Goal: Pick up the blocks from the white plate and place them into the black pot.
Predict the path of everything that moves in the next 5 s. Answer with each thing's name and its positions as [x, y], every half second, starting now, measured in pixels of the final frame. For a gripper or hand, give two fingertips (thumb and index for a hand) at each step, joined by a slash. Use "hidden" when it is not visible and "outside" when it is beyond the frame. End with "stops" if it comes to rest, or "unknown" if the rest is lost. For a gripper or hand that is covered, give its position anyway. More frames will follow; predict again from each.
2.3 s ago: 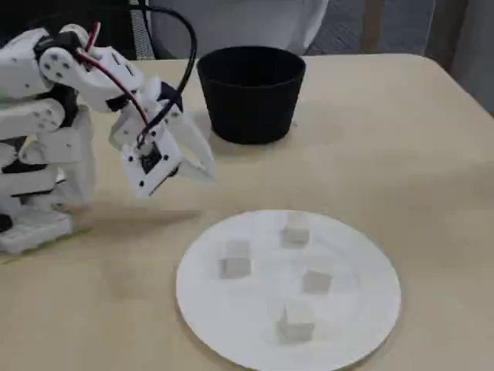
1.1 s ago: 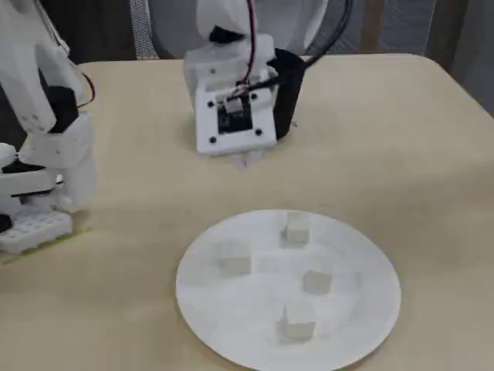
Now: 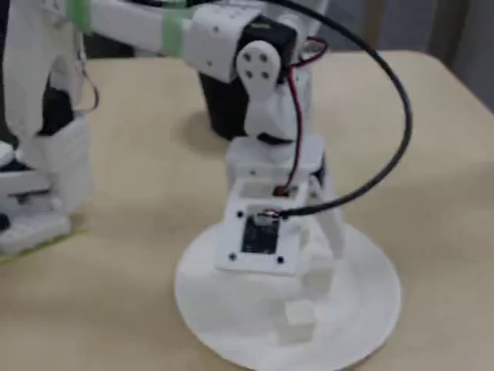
white block: [317, 276] [317, 276] [318, 276] [299, 202] [275, 109] [250, 17] [252, 52] hidden hidden hidden hidden
gripper: [273, 255]/[332, 260] [293, 267]/[346, 271] [304, 283]/[340, 287] [317, 283]/[336, 285] [344, 139]/[363, 130] [252, 35]/[260, 22] [247, 46]/[259, 19] [275, 78]/[275, 78] [247, 210]/[247, 210] [261, 289]/[261, 289] [270, 309]/[330, 304]

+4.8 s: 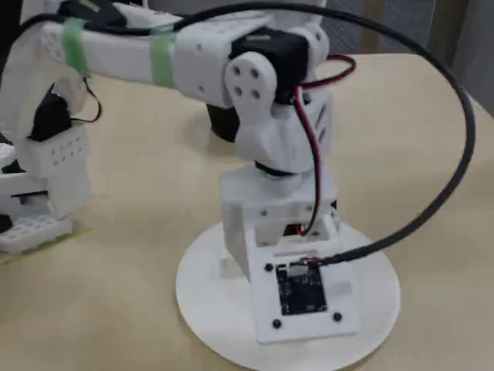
white block: hidden hidden hidden hidden hidden [268, 2] [269, 54] [269, 84] hidden hidden hidden
gripper: [274, 304]/[314, 299] [270, 310]/[331, 306] [265, 314]/[325, 312] [273, 322]/[293, 323] [352, 170]/[373, 162] [259, 10]/outside [245, 53]/[253, 43] [258, 59]/[274, 41] [261, 144]/[261, 144] [218, 215]/[218, 215] [219, 239]/[258, 232]

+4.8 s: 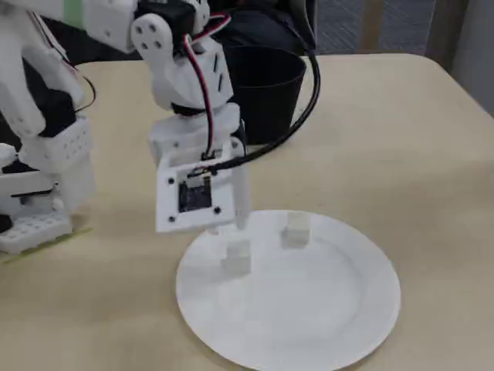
white block: [238, 257] [238, 257] hidden hidden hidden [277, 27] [271, 52] hidden hidden hidden hidden
human hand: outside outside outside [216, 2]/[228, 6] outside outside outside [181, 2]/[172, 10] [176, 6]/[181, 12] [161, 10]/[170, 17] outside
gripper: [219, 232]/[235, 230] [211, 240]/[263, 234] [204, 251]/[259, 247] [222, 264]/[240, 263] [288, 174]/[305, 165] [268, 37]/[278, 24] [266, 62]/[274, 52] [260, 69]/[283, 43] [280, 93]/[281, 93] [292, 171]/[292, 171] [289, 192]/[306, 188]

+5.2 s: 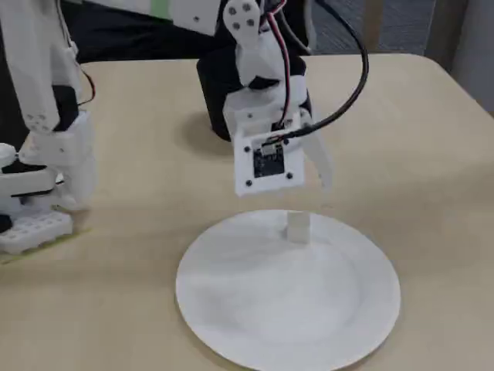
white block: [297, 228] [297, 228] [297, 228] hidden hidden [330, 33] hidden hidden hidden hidden hidden
gripper: [284, 195]/[324, 189] [266, 216]/[315, 215] [271, 227]/[324, 225] [278, 238]/[295, 238] [325, 205]/[343, 199] [312, 32]/[321, 17] [269, 56]/[275, 43] [252, 58]/[259, 45] [248, 60]/[267, 19] [286, 73]/[286, 73] [251, 120]/[251, 120]

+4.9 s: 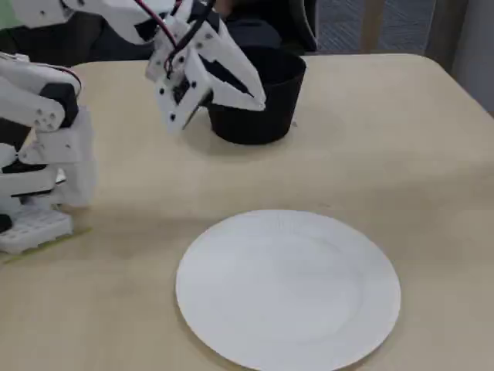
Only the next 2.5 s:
gripper: [264, 107]/[264, 107] [225, 152]/[225, 152] [214, 179]/[214, 179] stops

